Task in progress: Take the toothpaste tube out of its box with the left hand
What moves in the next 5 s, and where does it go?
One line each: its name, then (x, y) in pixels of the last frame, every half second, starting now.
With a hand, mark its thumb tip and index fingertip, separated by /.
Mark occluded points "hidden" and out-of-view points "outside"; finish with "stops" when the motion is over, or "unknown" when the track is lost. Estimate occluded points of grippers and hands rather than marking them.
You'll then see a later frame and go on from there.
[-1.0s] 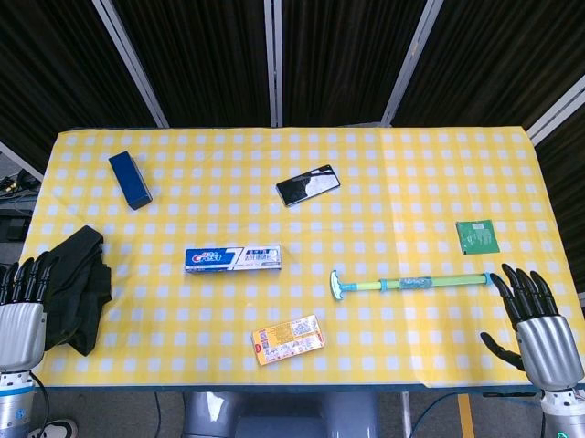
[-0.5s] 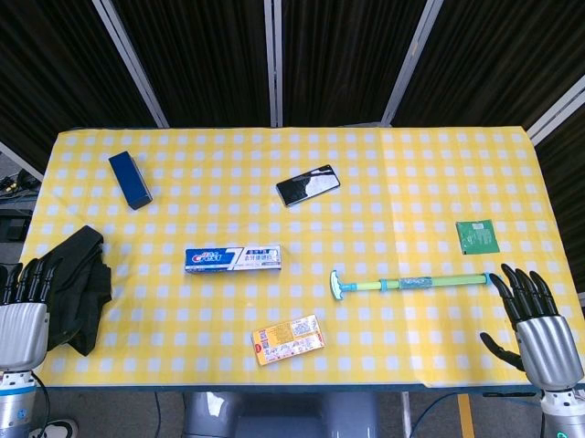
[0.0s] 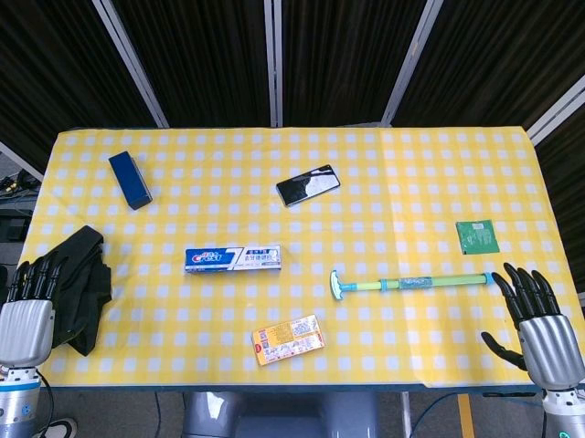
blue and white toothpaste box: (233, 259) (233, 259) (233, 259) (233, 259) (233, 259) (236, 254) (226, 238) (192, 213) (169, 190) (169, 183) (193, 224)
toothpaste tube with white cap: hidden hidden hidden hidden hidden hidden hidden hidden (257, 215) (261, 183) (252, 182)
left robot hand: (82, 320)/(68, 256) (117, 287)/(113, 221) (165, 272)/(174, 214) (196, 278)/(207, 231) (204, 280)/(213, 239) (212, 273)/(219, 239) (200, 255)/(209, 221) (164, 225)/(180, 190) (146, 200)/(167, 171) (143, 193)/(164, 162) (162, 236)/(179, 199)
right robot hand: (483, 333)/(493, 273) (484, 331)/(496, 270) (494, 327)/(513, 265) (502, 324)/(526, 261) (504, 323)/(530, 260) stops

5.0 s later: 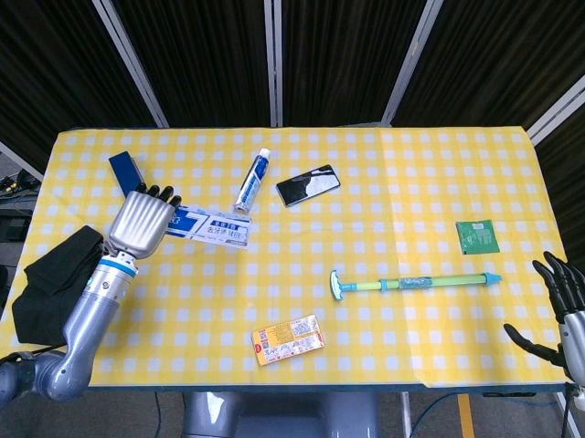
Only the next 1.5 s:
blue and white toothpaste box: (193, 224) (217, 248) (217, 241) (217, 241)
left robot hand: (162, 236)/(179, 199) (187, 259)/(206, 205) (166, 266)/(176, 203) (117, 306)/(105, 245)
right robot hand: (505, 325)/(534, 261) (507, 324)/(537, 260) (501, 325)/(527, 262) (492, 328)/(509, 266)

